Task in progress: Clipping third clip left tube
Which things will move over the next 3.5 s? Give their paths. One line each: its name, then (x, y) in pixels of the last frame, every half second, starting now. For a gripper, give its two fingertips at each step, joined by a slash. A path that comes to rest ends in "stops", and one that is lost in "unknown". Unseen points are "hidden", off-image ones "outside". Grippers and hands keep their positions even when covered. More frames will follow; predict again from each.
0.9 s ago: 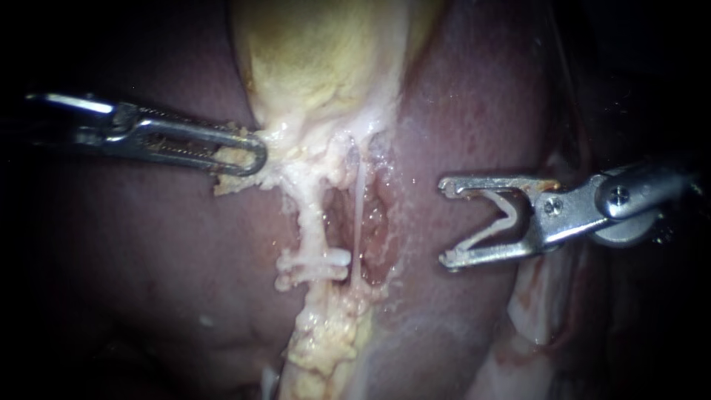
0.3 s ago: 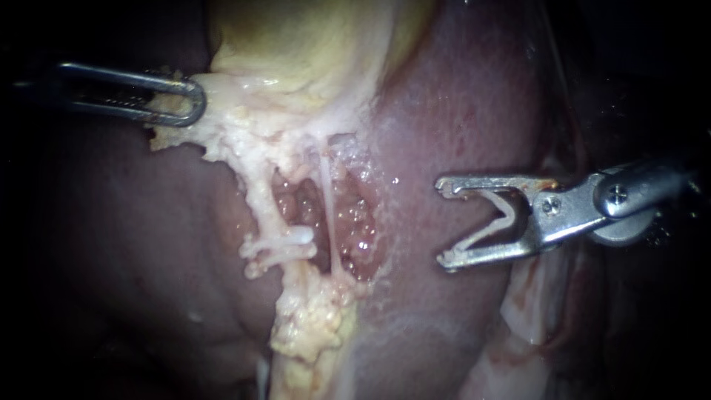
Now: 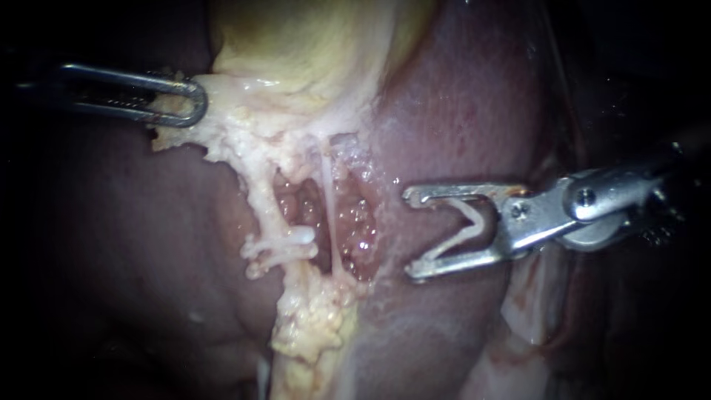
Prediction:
white surgical clip: (451, 231) (379, 224) (359, 220) (335, 221) (303, 220) (271, 207) (264, 207) (256, 209)
right gripper: (404, 194)/(407, 272) (334, 192)/(332, 264) (319, 191)/(315, 258) (296, 193)/(290, 262) (266, 190)/(254, 263) (225, 179)/(220, 242) (218, 182)/(211, 240) (208, 198)/(206, 226)

